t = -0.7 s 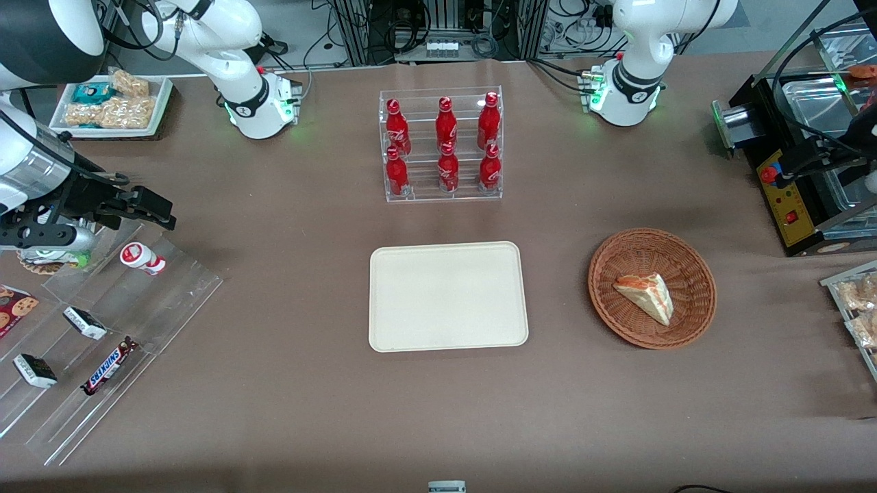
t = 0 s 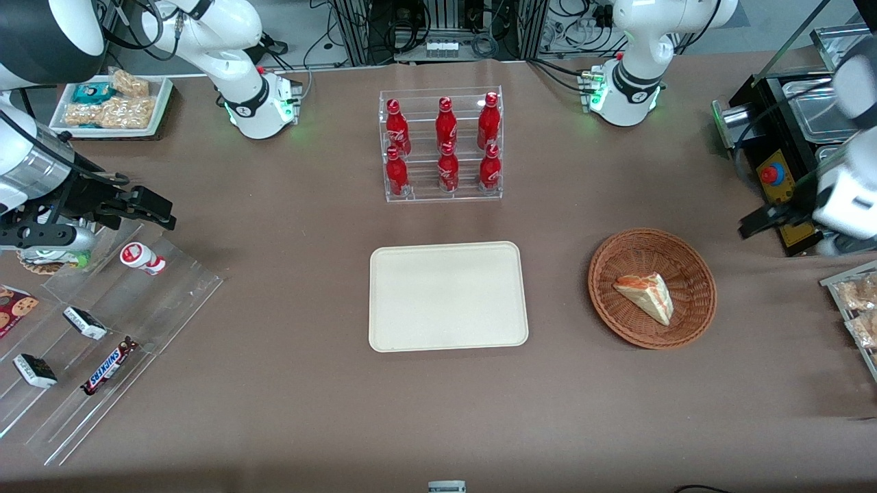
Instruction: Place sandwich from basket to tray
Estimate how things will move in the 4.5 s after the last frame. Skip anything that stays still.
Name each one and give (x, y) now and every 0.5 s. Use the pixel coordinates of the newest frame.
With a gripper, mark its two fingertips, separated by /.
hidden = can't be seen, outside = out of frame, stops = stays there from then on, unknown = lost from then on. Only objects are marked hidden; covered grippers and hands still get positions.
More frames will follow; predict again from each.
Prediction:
triangular sandwich: (647, 296) (647, 296) (647, 296) (648, 298) (611, 295) (532, 293) (472, 297) (462, 299) stops
gripper: (742, 235)/(787, 222) (665, 284)/(692, 259) (650, 296)/(675, 272) (651, 297)/(662, 285) (643, 285)/(652, 279) (510, 272)/(517, 271) (464, 284)/(470, 285) (453, 294)/(477, 295) (547, 298)/(594, 285) (700, 253)/(751, 235)

